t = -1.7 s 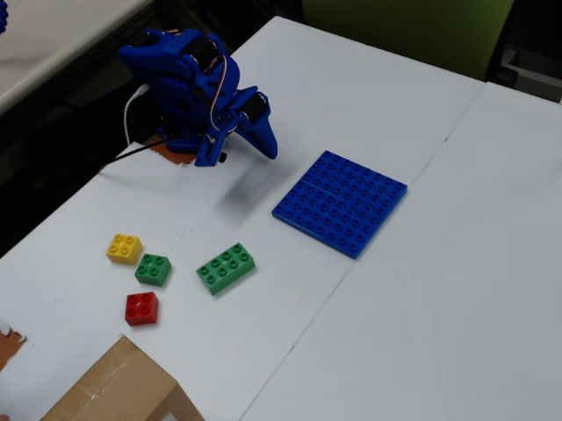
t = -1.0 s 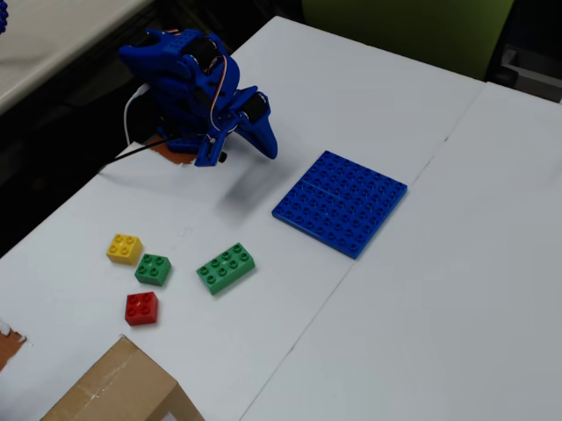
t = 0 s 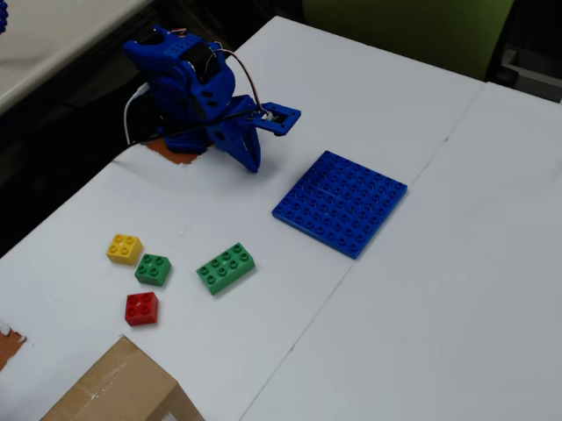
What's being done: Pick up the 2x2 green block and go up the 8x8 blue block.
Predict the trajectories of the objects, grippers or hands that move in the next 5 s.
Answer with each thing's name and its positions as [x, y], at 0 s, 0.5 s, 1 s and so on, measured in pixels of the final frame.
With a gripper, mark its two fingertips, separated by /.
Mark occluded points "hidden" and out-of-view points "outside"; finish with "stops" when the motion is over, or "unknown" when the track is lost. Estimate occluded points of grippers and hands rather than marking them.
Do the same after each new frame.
green 2x2 block: [153, 269] [153, 269] [153, 269] [153, 269] [153, 269] [153, 269] [153, 269] [153, 269] [150, 268] [188, 234] [225, 201]
blue robot gripper: [255, 173]/[258, 168] [234, 155]/[238, 151] [208, 148]/[214, 146] [168, 193]/[185, 192] [137, 241]/[178, 237] [122, 257]/[178, 252] [129, 264]/[177, 258] [134, 267]/[176, 262] [135, 269]/[167, 266] [172, 237]/[201, 230] [209, 206]/[236, 194]

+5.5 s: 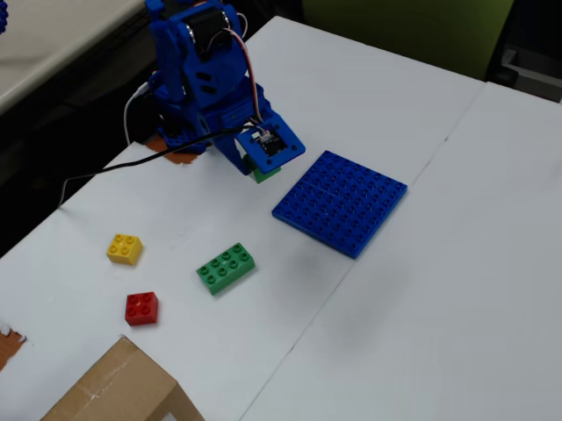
green 2x2 block: [263, 167] [309, 132] [345, 115] [349, 123] [341, 125] [337, 127] [336, 127] [336, 127] [337, 127] stops
blue robot gripper: [246, 174]/[270, 159] [294, 144]/[315, 123] [331, 129]/[349, 106] [335, 137]/[350, 113] [327, 140]/[339, 116] [324, 142]/[335, 118] [324, 142]/[334, 118] [324, 142]/[335, 118] [324, 141]/[338, 118] [325, 139]/[343, 117] [326, 139]/[344, 117]

